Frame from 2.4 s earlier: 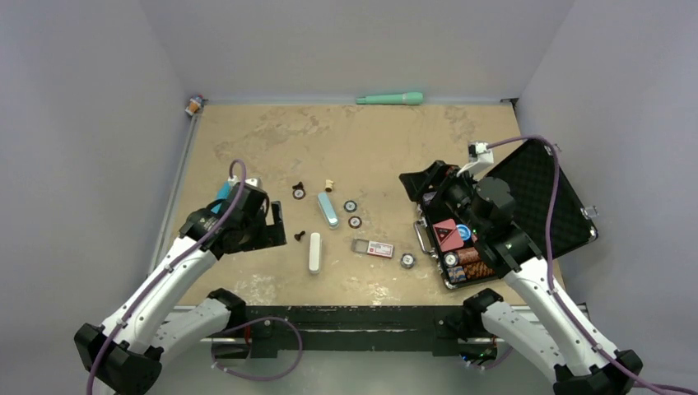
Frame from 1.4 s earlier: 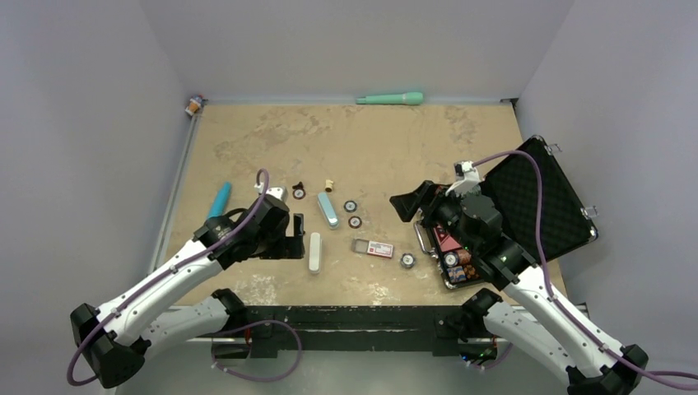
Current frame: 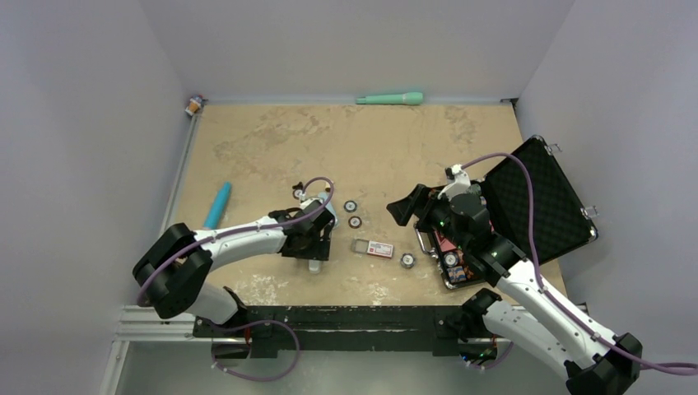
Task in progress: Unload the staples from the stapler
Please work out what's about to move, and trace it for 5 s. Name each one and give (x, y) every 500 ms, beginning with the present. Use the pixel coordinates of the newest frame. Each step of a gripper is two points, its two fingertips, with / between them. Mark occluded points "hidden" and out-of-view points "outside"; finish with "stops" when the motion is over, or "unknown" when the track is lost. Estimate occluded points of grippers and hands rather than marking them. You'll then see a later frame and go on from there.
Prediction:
white stapler: (315, 252) (313, 253) (312, 253) (317, 251) (331, 250) (341, 245) (344, 237) stops
robot's left gripper: (297, 254)/(323, 256) (306, 254)/(319, 254) (307, 258)/(317, 258) (315, 253)/(324, 254) (336, 251)/(342, 254) (344, 244)/(348, 248) (350, 236)/(353, 240) (353, 237)/(355, 240) (352, 237)/(354, 240) (349, 235)/(353, 241) (344, 242)/(351, 249)
robot's right gripper: (388, 206)/(412, 209) (388, 206)/(412, 209) (387, 211)/(410, 214) (389, 217)/(403, 213) (375, 225)/(381, 213) (365, 232)/(364, 214) (351, 234)/(350, 215) (344, 232)/(342, 214) (340, 221)/(339, 214) (336, 222)/(336, 215) (335, 216)/(336, 210)

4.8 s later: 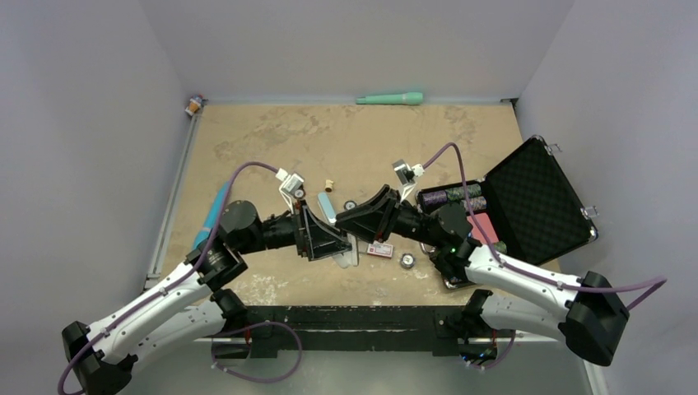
white stapler: (345, 241) (345, 236) (344, 234) (342, 232) (342, 231) (342, 230) (342, 234) (341, 245) (335, 259) stops
robot's left gripper: (345, 237)/(351, 245) (347, 244)/(351, 249) (352, 245)/(352, 248) (346, 245)/(348, 248) (347, 242)/(349, 245) (347, 240)/(350, 243) (323, 243)/(340, 244) (294, 254)/(313, 252) (303, 254)/(303, 254) (309, 256)/(309, 256) (312, 261)/(312, 261)
robot's right gripper: (336, 221)/(336, 216) (335, 210)/(336, 205) (336, 205)/(337, 201) (337, 208)/(340, 202) (335, 219)/(337, 213) (336, 222)/(337, 217) (338, 224)/(341, 220) (338, 235)/(343, 234) (330, 251)/(337, 251) stops

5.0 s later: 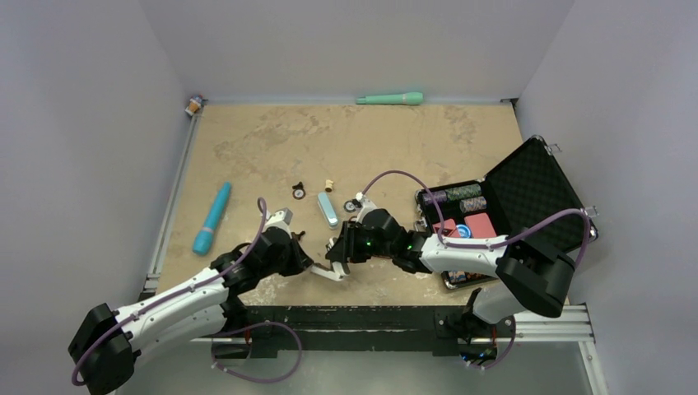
white stapler: (333, 263) (332, 262) (340, 249) (363, 220) (361, 218) (340, 219) (319, 219) (317, 217) (322, 217) (322, 215) (317, 212)
robot's left gripper: (312, 261)/(312, 261) (314, 263)/(314, 263) (313, 264)/(313, 264) (293, 257)/(293, 257) (288, 257)/(308, 262) (282, 251)/(295, 270) (277, 241)/(283, 272) (295, 222)/(303, 245) (315, 215)/(320, 235) (314, 219)/(317, 242) (322, 218)/(326, 237)
robot's right gripper: (327, 256)/(334, 255) (327, 255)/(334, 255) (330, 248)/(337, 248) (359, 214)/(366, 215) (360, 212)/(364, 210) (339, 223)/(337, 220) (315, 214)/(309, 214) (314, 211)/(307, 211) (322, 213)/(314, 211) (318, 209)/(312, 206) (310, 210)/(306, 207)

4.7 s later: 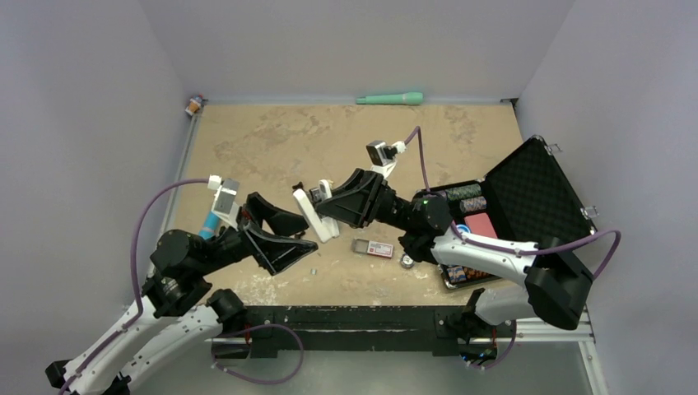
white stapler: (318, 214) (316, 210) (315, 210) (311, 218) (299, 217) (289, 213) (286, 210) hidden (262, 180) (258, 175) (257, 174)
robot's left gripper: (315, 220)/(317, 242) (325, 219)/(329, 233) (331, 222)/(333, 230) (321, 230)/(325, 236) (312, 229)/(318, 233) (294, 227)/(303, 230) (279, 227)/(290, 227) (271, 215)/(282, 215) (263, 197)/(273, 194) (260, 185)/(270, 181) (250, 187)/(273, 176)
robot's right gripper: (315, 206)/(310, 203) (310, 207)/(306, 204) (310, 206)/(307, 202) (309, 212)/(309, 208) (308, 214)/(311, 206) (318, 209)/(328, 204) (339, 217)/(351, 214) (350, 223)/(362, 219) (354, 229)/(365, 226) stops

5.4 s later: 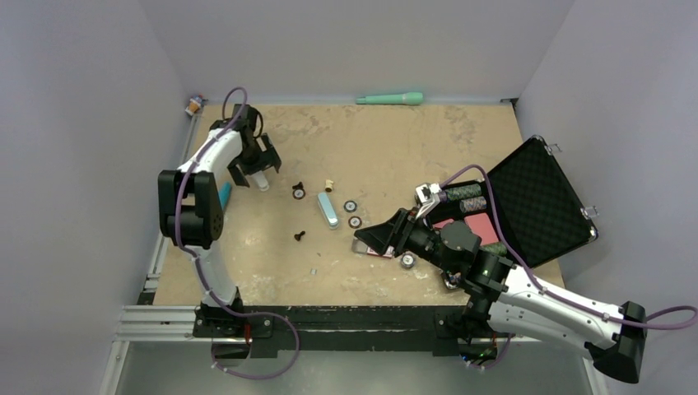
robot's left gripper: (249, 185)/(276, 172) (264, 194)/(291, 179) (254, 227)/(283, 220) (245, 228)/(275, 223) (245, 229)/(275, 223) (245, 229)/(276, 223) (245, 229)/(276, 223) (245, 229)/(276, 223) (244, 228)/(274, 223) (253, 225)/(280, 224) (280, 216)/(296, 224)
robot's right gripper: (356, 232)/(368, 229) (348, 237)/(365, 235) (325, 229)/(345, 225) (322, 222)/(344, 216) (330, 216)/(349, 210) (329, 215)/(343, 210) (331, 218)/(340, 213) (328, 220)/(337, 216) (318, 212)/(326, 208) (321, 227)/(328, 223) (319, 232)/(324, 228)

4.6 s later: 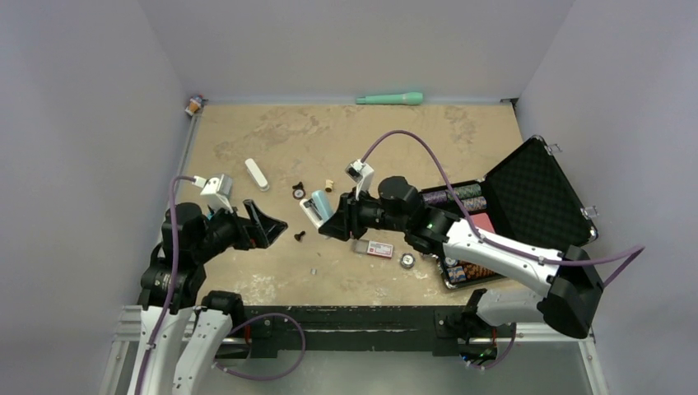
light blue stapler: (316, 211) (315, 212) (309, 211) (298, 210) (293, 211) (291, 215) (300, 231) (298, 243) (301, 253) stops
robot's left gripper: (261, 223)/(286, 223) (283, 214)/(296, 226) (290, 205)/(296, 221) (293, 201)/(296, 216) (292, 206)/(294, 216) (292, 210)/(293, 215) (289, 221)/(294, 224) (286, 236)/(292, 234) (288, 248)/(295, 244) (293, 251)/(300, 247) (295, 249)/(302, 245)
robot's right gripper: (321, 229)/(327, 224) (319, 232)/(323, 227) (315, 234)/(317, 229) (302, 234)/(303, 228) (296, 234)/(297, 229) (295, 237)/(296, 231) (303, 239)/(311, 229) (315, 240)/(323, 235) (318, 236)/(320, 234) (315, 238)/(315, 238) (305, 235)/(306, 235)

